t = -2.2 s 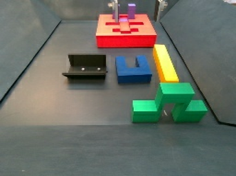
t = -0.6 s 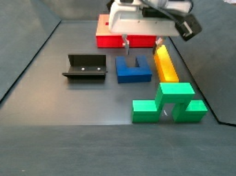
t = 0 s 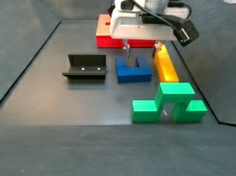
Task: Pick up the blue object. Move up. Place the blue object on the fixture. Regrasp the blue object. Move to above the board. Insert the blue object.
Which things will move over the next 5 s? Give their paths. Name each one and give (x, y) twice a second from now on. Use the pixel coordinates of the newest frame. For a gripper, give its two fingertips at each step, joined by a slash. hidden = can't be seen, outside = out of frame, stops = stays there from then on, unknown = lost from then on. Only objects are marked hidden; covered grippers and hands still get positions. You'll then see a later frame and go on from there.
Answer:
blue U-shaped block: (133, 70) (133, 70) (133, 70) (134, 69) (135, 69) (135, 66) (135, 62) (130, 56) (118, 56) (116, 56) (115, 49)
gripper: (127, 56)/(151, 57) (128, 60)/(151, 61) (135, 62)/(145, 62) (136, 62)/(147, 62) (136, 61)/(147, 61) (137, 62)/(148, 62) (138, 51)/(150, 51) (132, 48)/(144, 48) (121, 47)/(133, 48) (119, 46)/(131, 45) (119, 36)/(130, 36)

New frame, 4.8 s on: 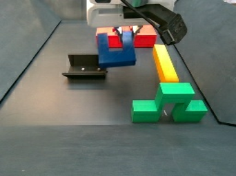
blue U-shaped block: (116, 50) (114, 46) (103, 46) (93, 54) (90, 56) (87, 56) (85, 57) stops
gripper: (119, 39)/(131, 38) (117, 36)/(129, 36) (107, 34)/(118, 33) (97, 39)/(109, 38) (92, 43)/(104, 43) (87, 44)/(99, 43) (79, 40)/(107, 39) (75, 19)/(105, 19) (74, 20)/(105, 19) stops

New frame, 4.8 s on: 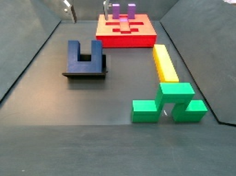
gripper: (74, 21)/(104, 18) (75, 19)/(105, 16) (77, 15)/(107, 14) (80, 10)/(109, 10) (80, 10)/(110, 10) (82, 18)/(110, 19) (84, 33)/(111, 34) (84, 41)/(110, 42) (89, 47)/(105, 47) (93, 47)/(104, 47) (92, 47)/(103, 47)

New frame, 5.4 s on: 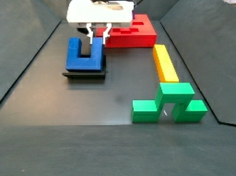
blue U-shaped block: (84, 55) (83, 49) (73, 1) hidden hidden hidden hidden (118, 1) (121, 7) (123, 12) (126, 18)
gripper: (92, 45)/(103, 45) (90, 38)/(102, 38) outside outside outside outside outside outside outside (127, 2)/(137, 1) (130, 7)/(140, 7)

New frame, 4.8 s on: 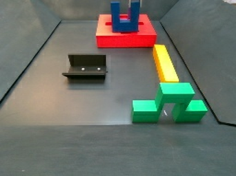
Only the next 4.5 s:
blue U-shaped block: (125, 17) (127, 18) (127, 18) (128, 18) (128, 12) (127, 14) (126, 16) stops

